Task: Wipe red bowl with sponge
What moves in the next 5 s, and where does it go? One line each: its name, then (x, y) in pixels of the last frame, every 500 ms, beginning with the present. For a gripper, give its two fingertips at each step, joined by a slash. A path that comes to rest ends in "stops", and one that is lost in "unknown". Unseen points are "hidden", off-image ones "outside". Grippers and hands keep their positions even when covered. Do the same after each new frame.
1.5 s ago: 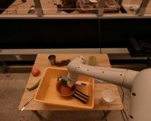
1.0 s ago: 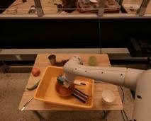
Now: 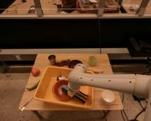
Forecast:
blue-green sponge: (67, 90) (67, 86) (67, 83) (62, 82) (58, 82) (55, 84) (54, 88) (56, 90) (59, 91) (62, 89) (64, 87)
red bowl: (63, 90) (62, 90) (62, 91) (62, 91) (62, 91) (62, 91) (62, 90) (62, 90) (62, 92) (63, 93) (64, 93)
robot's right gripper: (72, 93)/(72, 94) (76, 92)/(75, 93) (73, 86)/(72, 87) (69, 82)/(69, 83) (63, 84)/(63, 84) (60, 86)/(60, 87) (60, 90)/(60, 91) (62, 93)/(61, 94) (67, 95)/(66, 96) (70, 94)/(69, 95) (70, 90)/(70, 91)

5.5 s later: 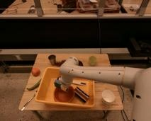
blue-green sponge: (59, 84) (55, 86) (53, 89) (55, 93) (58, 93) (63, 92) (66, 91) (68, 91) (69, 90) (70, 88) (67, 87)
red bowl: (64, 93) (64, 93) (64, 93) (65, 94) (67, 94) (70, 94) (71, 94) (72, 94) (71, 93) stops
robot's right gripper: (66, 87)/(65, 88) (61, 88)/(60, 89) (60, 91)/(59, 92) (61, 96)/(61, 97) (65, 96)/(64, 97) (69, 95)/(69, 96) (71, 94)/(71, 95) (74, 94)/(73, 95) (75, 93)/(74, 94) (75, 92)/(75, 93) (73, 89)/(72, 89)

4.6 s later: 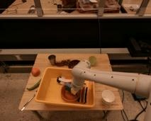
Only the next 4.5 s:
blue-green sponge: (70, 88) (66, 87) (63, 86) (62, 89) (64, 91) (68, 91) (70, 89) (72, 87) (72, 88) (72, 89)
red bowl: (71, 93) (71, 92) (70, 92) (70, 93) (71, 93) (74, 93) stops
striped scrub pad: (83, 95) (83, 95) (83, 95) (83, 95) (84, 95) (85, 95) stops
robot's right gripper: (75, 92)/(75, 92) (72, 88)/(72, 89) (68, 87)/(67, 88) (68, 92)/(68, 93) (69, 96)/(69, 97) (74, 95)/(73, 96) (76, 92)/(76, 93) (78, 90)/(78, 91) (79, 90)/(78, 91) (78, 94)/(78, 94)

